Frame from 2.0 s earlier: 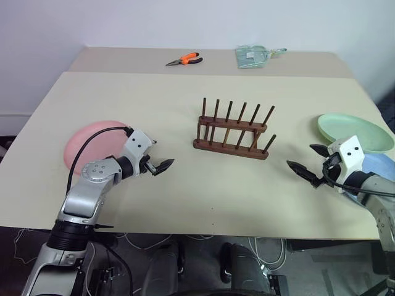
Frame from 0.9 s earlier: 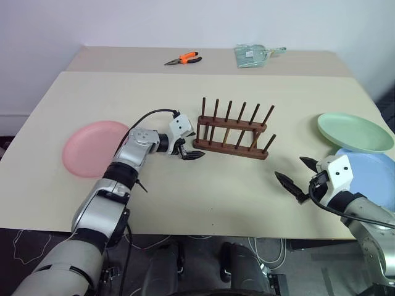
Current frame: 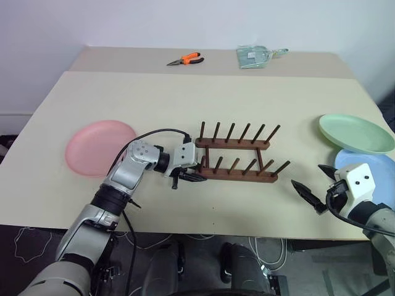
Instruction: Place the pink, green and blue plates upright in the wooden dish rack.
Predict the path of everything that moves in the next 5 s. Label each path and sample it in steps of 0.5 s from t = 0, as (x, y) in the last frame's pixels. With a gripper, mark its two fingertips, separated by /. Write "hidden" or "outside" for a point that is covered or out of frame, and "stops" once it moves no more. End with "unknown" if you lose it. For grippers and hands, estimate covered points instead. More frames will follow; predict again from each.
wooden dish rack: (238, 156) (240, 157) (241, 154) (241, 144) (241, 134) (241, 130) stops
pink plate: (101, 149) (101, 149) (101, 149) (101, 149) (101, 149) (101, 149) (106, 132) (151, 89) (221, 69) (237, 77) (305, 67)
left gripper: (207, 179)/(204, 166) (194, 185)/(192, 176) (185, 182)/(180, 174) (144, 158)/(134, 154) (104, 135)/(88, 135) (73, 154)/(62, 158) (82, 152)/(79, 154) (116, 91)/(114, 94) (179, 57)/(178, 60) (194, 49)/(189, 54) (198, 128)/(186, 115)
right gripper: (291, 179)/(318, 165) (285, 186)/(295, 179) (273, 191)/(277, 185) (261, 185)/(272, 174) (250, 179)/(266, 162) (240, 170)/(257, 150) (243, 168)/(261, 147) (241, 154)/(262, 129) (238, 86)/(223, 122) (229, 107)/(232, 117) (297, 73)/(305, 75)

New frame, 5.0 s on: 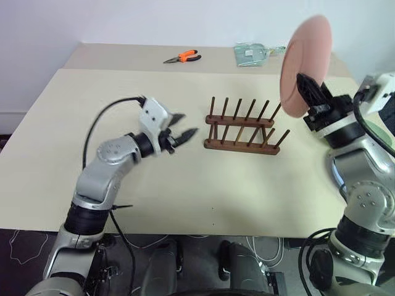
pink plate: (305, 67) (300, 89) (290, 104) (285, 110) stops
green plate: (355, 133) (355, 133) (355, 133) (355, 133) (355, 133) (358, 128) (365, 79) (345, 34) (282, 77) (266, 94) (261, 100)
left gripper: (198, 128)/(186, 115) (215, 147)/(205, 129) (215, 149)/(205, 131) (215, 150)/(204, 133) (215, 151)/(204, 134) (216, 151)/(205, 134) (209, 148)/(198, 132) (198, 143)/(186, 128) (197, 141)/(185, 126) (201, 144)/(190, 130) (208, 150)/(197, 135)
right gripper: (297, 73)/(305, 75) (296, 87)/(307, 90) (289, 91)/(306, 95) (309, 91)/(331, 94) (352, 107)/(362, 113) (367, 136)/(362, 145) (380, 96)/(379, 100) (358, 44)/(362, 46) (276, 92)/(283, 93) (270, 121)/(282, 120) (289, 147)/(308, 143)

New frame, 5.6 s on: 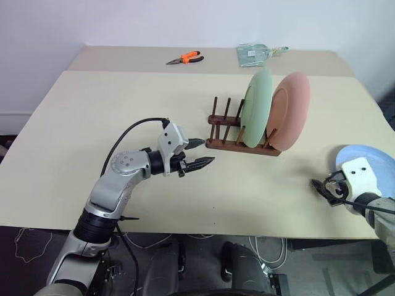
green plate: (254, 108) (254, 108) (254, 108) (254, 108) (254, 108) (257, 108) (266, 109) (266, 109) (266, 109) (262, 109) (256, 108)
blue plate: (370, 178) (381, 105) (349, 54) (246, 66) (219, 82) (217, 104) (220, 104) stops
left gripper: (215, 158)/(206, 141) (211, 156)/(202, 140) (198, 149)/(188, 134) (174, 136)/(162, 123) (170, 134)/(158, 122) (176, 136)/(164, 124) (185, 142)/(174, 129) (206, 157)/(198, 141) (218, 166)/(210, 149) (213, 164)/(205, 148) (205, 159)/(196, 144)
right gripper: (311, 179)/(339, 171) (347, 112)/(362, 109) (331, 58)/(338, 59) (241, 47)/(247, 48) (217, 55)/(224, 56) (222, 58)/(234, 57) (267, 50)/(288, 46) (284, 148)/(287, 144) (275, 142)/(278, 138) (278, 137)/(282, 132) (293, 137)/(297, 133)

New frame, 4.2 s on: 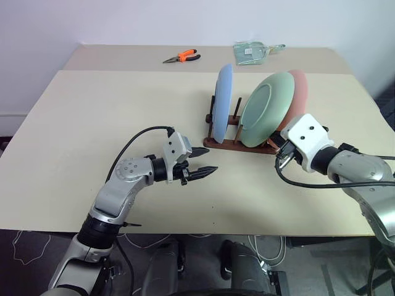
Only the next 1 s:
green plate: (266, 109) (260, 108) (254, 107)
left gripper: (218, 167)/(210, 150) (210, 162)/(201, 146) (202, 158)/(192, 143)
right gripper: (269, 136)/(273, 132) (284, 137)/(288, 133) (299, 137)/(303, 134)

